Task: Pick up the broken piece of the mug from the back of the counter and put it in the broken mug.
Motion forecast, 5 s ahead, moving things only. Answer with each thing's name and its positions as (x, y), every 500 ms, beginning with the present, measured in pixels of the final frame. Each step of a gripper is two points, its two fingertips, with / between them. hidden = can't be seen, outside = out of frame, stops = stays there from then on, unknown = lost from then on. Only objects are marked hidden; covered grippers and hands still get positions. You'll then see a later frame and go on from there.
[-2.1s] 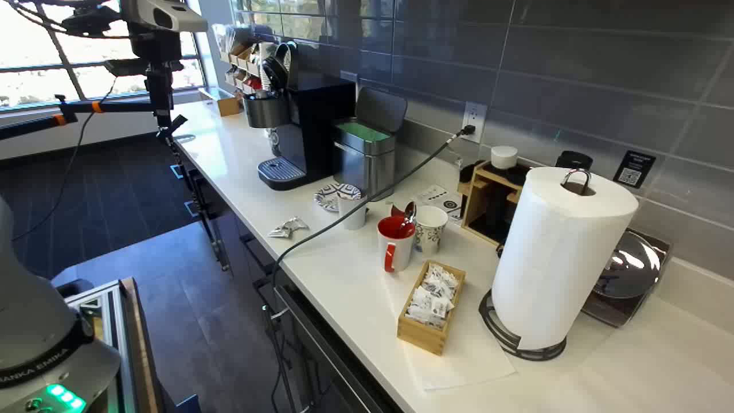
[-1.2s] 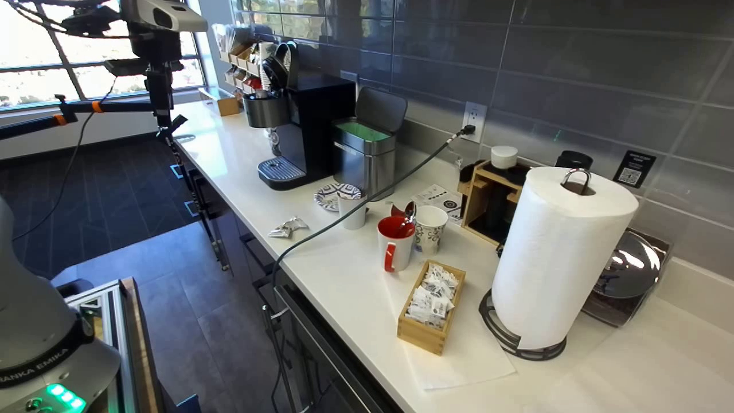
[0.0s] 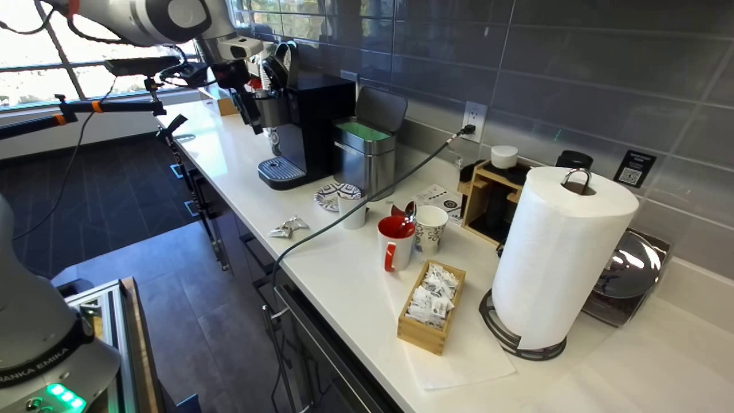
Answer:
dark power cord: (344, 218) (344, 218) (344, 218) (344, 218) (344, 218) (344, 219) (346, 224) (347, 228) (349, 235) stops
gripper: (260, 134)/(250, 125) (293, 129)/(281, 123) (298, 132)/(287, 126) (337, 157)/(324, 148) (372, 168)/(355, 160) (384, 168)/(366, 160) (386, 180)/(368, 172) (401, 193)/(383, 184) (413, 204)/(397, 195) (420, 209)/(406, 199) (409, 207)/(395, 197)

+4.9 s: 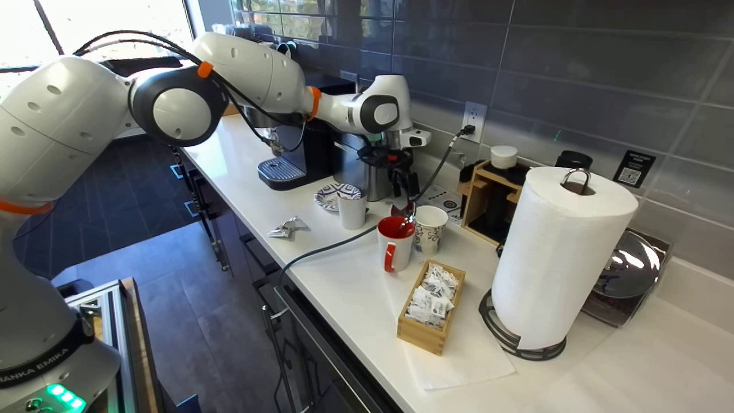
dark power cord: (350, 239) (346, 233) (345, 232) (345, 231) stops
gripper: (412, 207)/(398, 198) (401, 199)/(387, 186) (395, 195)/(379, 181) (404, 186)/(379, 176) (408, 202)/(383, 196) (416, 212)/(394, 205) (411, 220)/(397, 213) (404, 214)/(401, 212) (407, 197)/(407, 197) (410, 196)/(402, 192) (413, 209)/(395, 201)

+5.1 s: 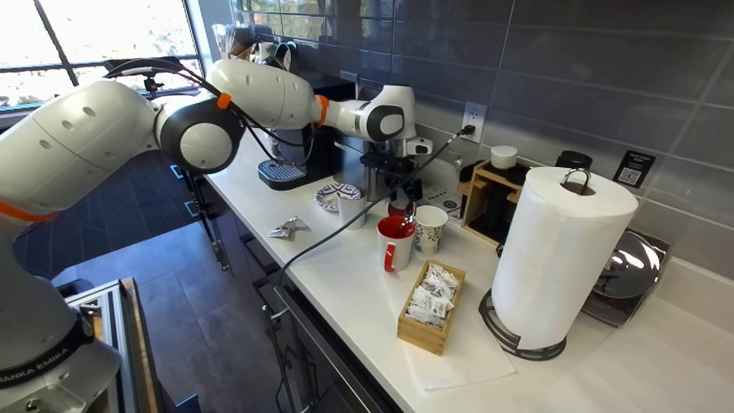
gripper: (413, 211)/(395, 202) (414, 211)/(398, 201) (411, 214)/(395, 203) (412, 218)/(397, 207) (411, 218)/(403, 211) (412, 210)/(410, 208) (410, 217)/(405, 213) (412, 206)/(404, 197) (399, 208)/(399, 199) (388, 206)/(391, 195) (398, 206)/(403, 194)

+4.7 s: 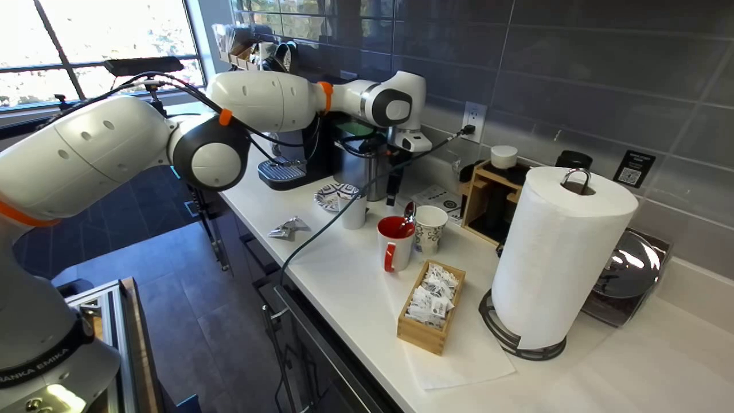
red and white mug shard: (395, 209) (395, 208) (395, 209) (395, 209) (394, 207) (393, 201) (389, 186) (377, 175) (369, 173) (371, 176) (373, 178)
gripper: (391, 206)/(395, 194) (397, 207)/(402, 196) (389, 213)/(394, 204) (389, 216)/(391, 213) (393, 215)/(393, 213) (396, 205)/(396, 204) (392, 189)/(392, 187) (382, 181)/(381, 179) (368, 174)/(367, 172) (361, 170)/(359, 167) (375, 177)/(373, 176)

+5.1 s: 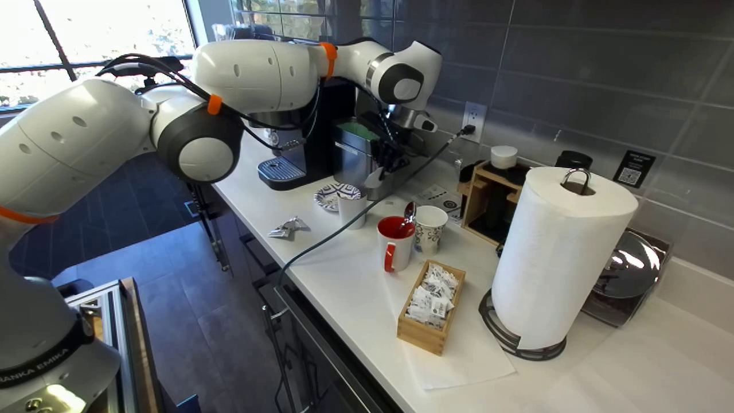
red and white mug shard: (374, 179) (377, 172) (380, 165) (380, 159) (370, 157) (335, 169) (289, 171) (289, 155) (298, 151) (304, 163) (321, 168)
gripper: (382, 181)/(379, 179) (390, 181)/(388, 179) (390, 167)/(387, 165) (388, 165)/(385, 163) (381, 156)/(379, 154) (343, 174)/(340, 170) (299, 174)/(295, 170) (300, 162)/(297, 159) (301, 157)/(299, 154) (304, 169)/(302, 167) (333, 169)/(331, 168)

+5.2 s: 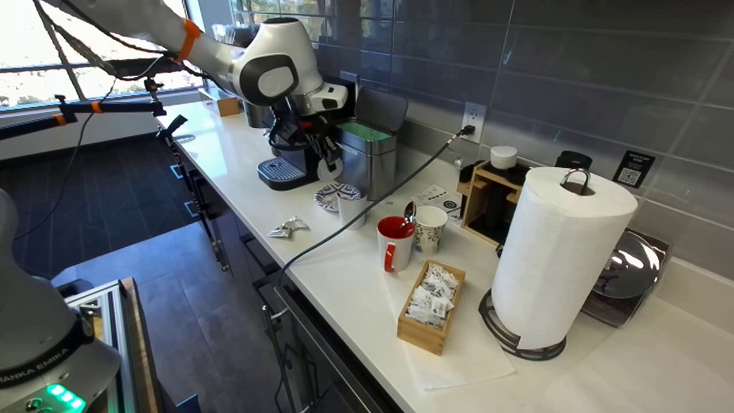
red and white mug shard: (329, 169) (335, 170) (348, 175) (354, 178) (355, 181) (355, 183) (358, 187) (357, 193) (356, 198) stops
gripper: (333, 170)/(331, 169) (338, 172)/(336, 171) (355, 176)/(353, 174) (366, 186)/(364, 184) (365, 189)/(363, 187) (360, 185)/(358, 184) (364, 187)/(361, 186) (364, 193)/(361, 192) (362, 198)/(359, 197) (359, 201)/(355, 201) (362, 202)/(346, 199)

